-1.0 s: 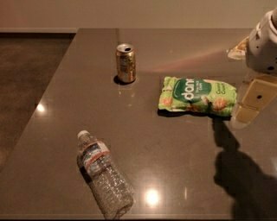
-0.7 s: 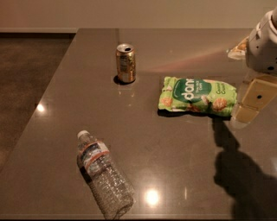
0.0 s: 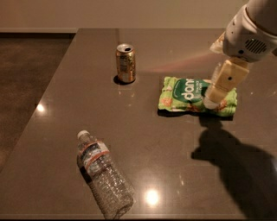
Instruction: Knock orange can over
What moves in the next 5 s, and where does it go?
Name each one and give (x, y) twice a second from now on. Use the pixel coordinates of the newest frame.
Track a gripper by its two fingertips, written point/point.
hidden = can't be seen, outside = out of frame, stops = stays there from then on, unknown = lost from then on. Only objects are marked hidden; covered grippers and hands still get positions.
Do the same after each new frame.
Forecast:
orange can: (126, 63) (126, 63) (126, 63) (126, 63) (126, 63) (126, 63) (126, 63) (127, 62) (128, 61) (124, 61) (120, 60)
robot gripper: (209, 106)/(212, 49) (187, 92)/(197, 42) (165, 82)/(181, 38) (147, 73)/(165, 36) (133, 68)/(153, 36) (125, 69)/(144, 39) (122, 68)/(137, 43) (120, 66)/(131, 47) (119, 64)/(125, 52) (116, 66)/(121, 53) (113, 67)/(118, 54)

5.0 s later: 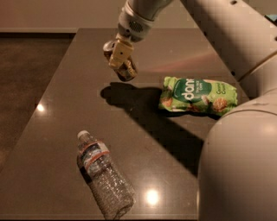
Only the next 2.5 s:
orange can: (120, 60) (114, 63) (112, 68) (111, 74) (92, 92) (74, 108)
robot gripper: (113, 67)/(118, 54) (108, 72)/(112, 58) (107, 78)/(110, 64) (107, 85)/(109, 70) (110, 98)/(110, 67) (113, 107)/(110, 62)

